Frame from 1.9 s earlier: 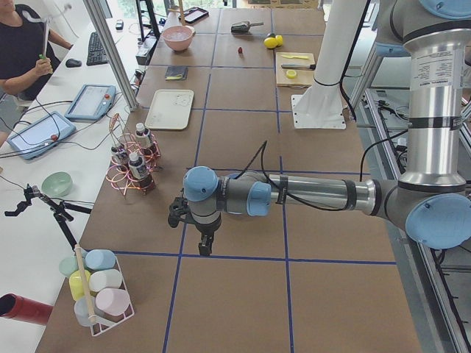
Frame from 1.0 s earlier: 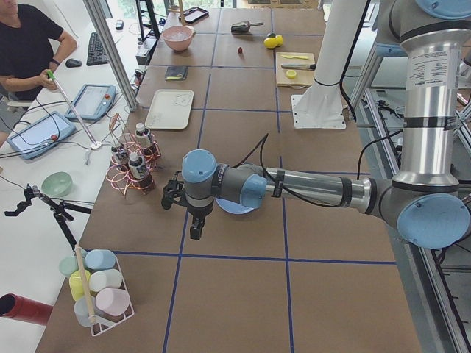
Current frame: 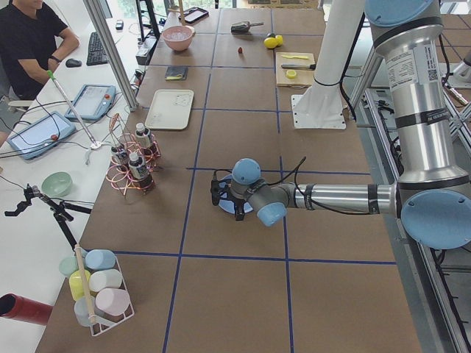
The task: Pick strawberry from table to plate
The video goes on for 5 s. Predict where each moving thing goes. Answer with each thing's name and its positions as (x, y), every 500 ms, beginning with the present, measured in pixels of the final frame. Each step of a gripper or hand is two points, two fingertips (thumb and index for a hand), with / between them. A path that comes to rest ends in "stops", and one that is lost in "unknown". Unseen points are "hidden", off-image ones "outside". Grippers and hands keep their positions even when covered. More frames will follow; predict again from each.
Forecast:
blue plate: (236, 194) (236, 194) (236, 194) (235, 192) (225, 171) (214, 150) (213, 133) (224, 119) (233, 107) (237, 107) (241, 107)
robot's left gripper: (236, 216)/(235, 194) (240, 218)/(237, 199) (241, 220)/(239, 203) (241, 217)/(239, 207) (240, 206)/(240, 205) (228, 175)/(228, 174) (217, 140)/(217, 139) (235, 119)/(235, 119) (246, 117)/(245, 116) (250, 115)/(250, 115) (252, 117)/(246, 107)
robot's right gripper: (218, 9)/(218, 5) (217, 9)/(218, 5) (217, 9)/(217, 5) (217, 9)/(217, 5) (217, 9)/(217, 5) (216, 9)/(217, 5) (216, 17)/(217, 12) (219, 27)/(220, 23) (223, 38)/(225, 33) (225, 42)/(227, 37) (230, 48)/(231, 42)

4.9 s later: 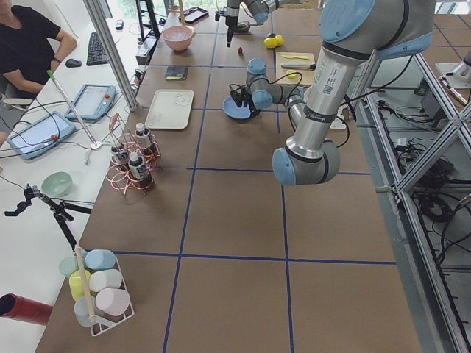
robot's left gripper: (252, 117)/(247, 109) (251, 117)/(243, 105) (250, 117)/(242, 104) (250, 117)/(242, 104) (250, 117)/(242, 104) (244, 117)/(237, 104) (231, 120)/(227, 105) (217, 133)/(216, 118) (207, 150)/(208, 134) (205, 155)/(207, 139) (203, 163)/(206, 147)
robot's right gripper: (229, 47)/(231, 41) (236, 50)/(237, 43) (239, 53)/(239, 46) (240, 54)/(240, 48) (240, 53)/(240, 50) (237, 50)/(237, 47) (229, 59)/(229, 57) (232, 86)/(232, 84) (238, 105)/(238, 102) (242, 110)/(242, 107) (239, 105)/(240, 97)

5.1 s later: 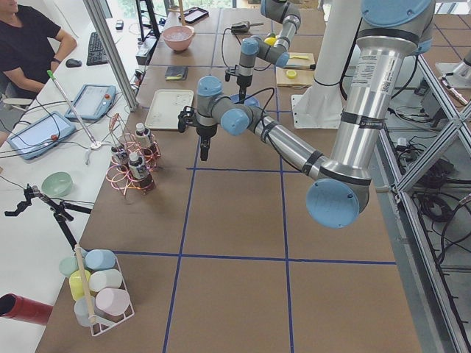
robot's left gripper: (202, 164)/(205, 148) (192, 187)/(198, 170) (190, 221)/(201, 201) (192, 249)/(203, 225) (198, 255)/(208, 230) (202, 258)/(211, 233) stops
robot's right gripper: (238, 102)/(239, 94) (231, 72)/(231, 63) (225, 42)/(223, 34) (226, 20)/(223, 14) (225, 12)/(224, 8) (232, 7)/(231, 3) (233, 2)/outside stops

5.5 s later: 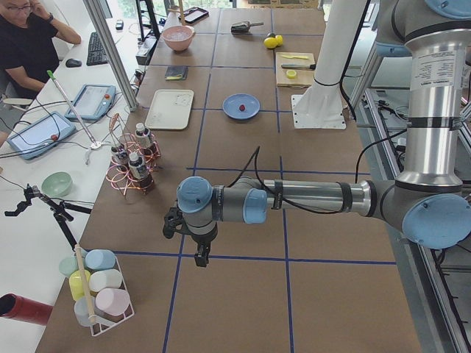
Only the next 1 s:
hand (person's left) on the right: (32, 11)/(29, 4) (40, 23)/(37, 21) (48, 35)/(44, 38)

